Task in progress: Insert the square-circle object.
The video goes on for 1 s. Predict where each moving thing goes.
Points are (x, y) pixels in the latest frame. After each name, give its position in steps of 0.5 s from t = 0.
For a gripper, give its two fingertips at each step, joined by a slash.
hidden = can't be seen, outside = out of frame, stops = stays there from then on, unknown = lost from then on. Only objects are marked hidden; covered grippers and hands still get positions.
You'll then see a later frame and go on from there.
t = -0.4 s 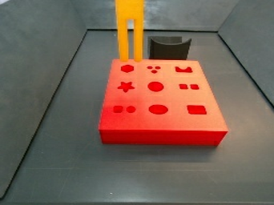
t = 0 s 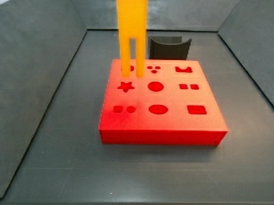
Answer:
orange square-circle peg: (132, 24) (131, 51) (122, 68)
robot gripper: outside (114, 27)/(148, 27) (104, 48)/(138, 48)

